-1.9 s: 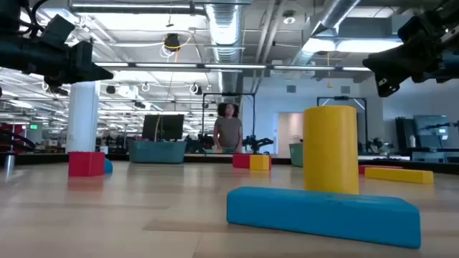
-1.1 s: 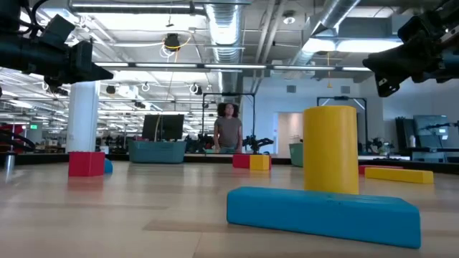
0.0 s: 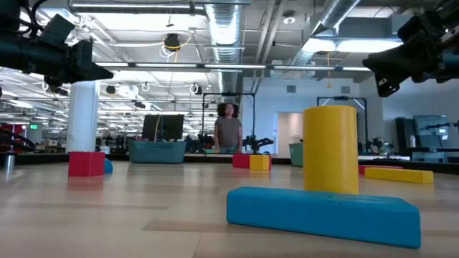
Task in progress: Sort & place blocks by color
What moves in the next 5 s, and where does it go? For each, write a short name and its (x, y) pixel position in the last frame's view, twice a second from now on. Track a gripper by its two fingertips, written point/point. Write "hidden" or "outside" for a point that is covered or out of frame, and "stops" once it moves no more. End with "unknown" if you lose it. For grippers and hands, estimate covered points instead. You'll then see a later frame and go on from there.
robot's left gripper: (112, 76)/(112, 76) (113, 78)/(113, 78) (113, 78)/(113, 78) (113, 53)/(113, 53) (117, 47)/(117, 47) (134, 77)/(134, 77) (140, 86)/(144, 86) (148, 104)/(151, 103) (148, 108)/(150, 108) (150, 106)/(153, 105) (187, 91)/(190, 87)
robot's right gripper: (372, 58)/(366, 64) (372, 58)/(366, 64) (372, 58)/(366, 64) (373, 26)/(367, 30) (369, 30)/(364, 35) (350, 59)/(351, 62) (347, 50)/(349, 54) (334, 44)/(337, 48) (315, 94)/(320, 95) (298, 91)/(303, 94) (287, 98)/(294, 100)

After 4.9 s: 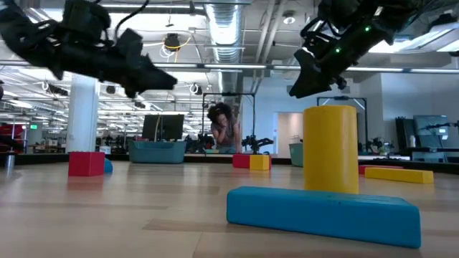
robot's left gripper: (177, 87)/(180, 83) (219, 126)/(221, 127) (238, 151)/(235, 154) (239, 151)/(234, 153) (239, 153)/(234, 155) (249, 147)/(244, 151) (239, 154)/(234, 157) (244, 151)/(242, 153) (249, 150)/(245, 153) (244, 153)/(240, 156) (234, 157)/(231, 159)
robot's right gripper: (288, 94)/(295, 97) (311, 124)/(319, 121) (323, 134)/(333, 131) (320, 137)/(330, 133) (307, 132)/(317, 131) (301, 127)/(309, 129) (293, 118)/(303, 121) (295, 136)/(304, 137) (286, 152)/(291, 153) (270, 160)/(270, 160) (256, 148)/(257, 148)

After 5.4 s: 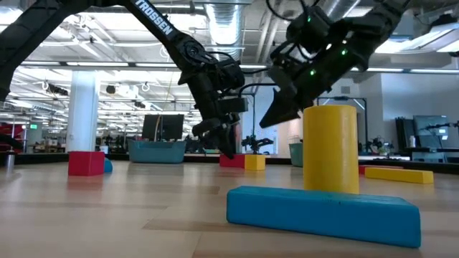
red rectangular block: (239, 161) (232, 161) (209, 140) (169, 121) hidden hidden hidden hidden hidden hidden hidden
robot's left gripper: (233, 157)/(233, 157) (224, 157)/(224, 158) (203, 135)/(203, 136) (159, 125)/(160, 126) (156, 130)/(160, 133) (178, 105)/(183, 107) (179, 103)/(184, 105) (197, 89)/(200, 88) (220, 76)/(220, 73) (262, 99)/(264, 95) (262, 105)/(266, 103)
robot's right gripper: (259, 125)/(259, 125) (264, 120)/(265, 121) (267, 120)/(268, 120) (258, 107)/(258, 107) (251, 96)/(252, 97) (278, 93)/(279, 94) (285, 88)/(287, 91) (311, 107)/(313, 110) (367, 128)/(370, 129) (378, 152)/(395, 149) (373, 172)/(391, 170)

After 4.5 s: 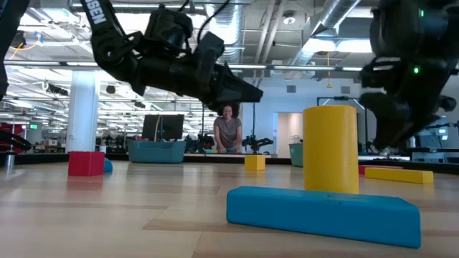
flat red block: (379, 171) (373, 171) (367, 171) (351, 162) (322, 141) (293, 120) (266, 111) (242, 110) (217, 110) (171, 122) (164, 143)
robot's left gripper: (262, 99)/(264, 95) (262, 105)/(266, 103) (265, 78)/(271, 75) (228, 80)/(233, 77) (213, 138)/(216, 137) (237, 119)/(242, 111) (250, 114)/(254, 98) (250, 99)/(250, 97) (213, 116)/(214, 114) (167, 125)/(169, 126) (159, 143)/(162, 144)
robot's right gripper: (378, 152)/(395, 149) (373, 172)/(391, 170) (356, 160)/(372, 159) (352, 166)/(369, 165) (349, 177)/(360, 177) (300, 135)/(305, 132) (250, 107)/(252, 98) (245, 101)/(249, 88) (259, 95)/(274, 79) (270, 134)/(287, 124) (236, 138)/(251, 133)

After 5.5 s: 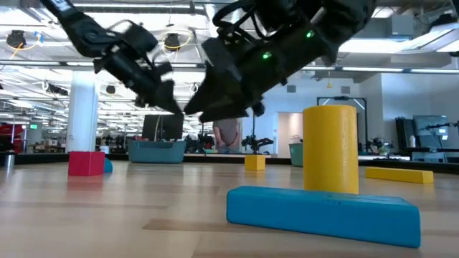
red cube: (86, 163) (76, 164) (67, 164) (68, 164) (67, 165) (63, 165) (62, 165) (62, 165) (58, 166) (82, 163) (170, 125)
robot's left gripper: (179, 113)/(183, 113) (177, 65)/(178, 63) (164, 40)/(164, 38) (156, 62)/(159, 62) (156, 63)/(159, 62) (153, 64)/(157, 65) (153, 64)/(157, 65) (153, 65)/(157, 65) (149, 71)/(153, 71) (148, 70)/(152, 71) (156, 76)/(159, 73)
robot's right gripper: (182, 112)/(198, 121) (111, 135)/(135, 144) (76, 150)/(104, 154) (56, 142)/(84, 144) (64, 153)/(85, 157) (75, 165)/(89, 166) (51, 145)/(77, 144) (46, 118)/(64, 119) (15, 169)/(39, 168) (68, 178)/(74, 178) (182, 136)/(184, 137)

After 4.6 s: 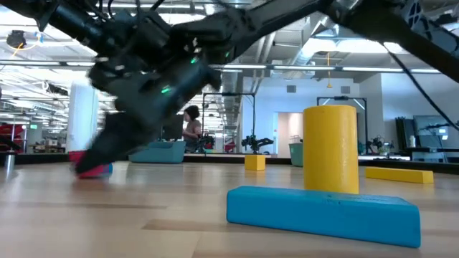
red cube: (88, 163) (191, 116) (211, 98) (210, 88) (209, 77) (193, 100) (177, 123) (161, 145) stops
robot's left gripper: (148, 70)/(153, 71) (164, 78)/(166, 73) (209, 89)/(211, 75) (219, 95)/(221, 75) (218, 85)/(218, 78) (163, 133)/(168, 133) (149, 135)/(158, 135) (169, 129)/(178, 127) (176, 74)/(182, 68) (177, 76)/(183, 73) (191, 66)/(194, 62)
robot's right gripper: (92, 176)/(95, 177) (191, 120)/(195, 120) (206, 93)/(209, 89) (205, 86)/(209, 81) (206, 82)/(215, 76) (215, 93)/(233, 86) (211, 94)/(230, 92) (214, 108)/(233, 106) (202, 109)/(215, 112) (177, 86)/(188, 89) (237, 116)/(250, 110)

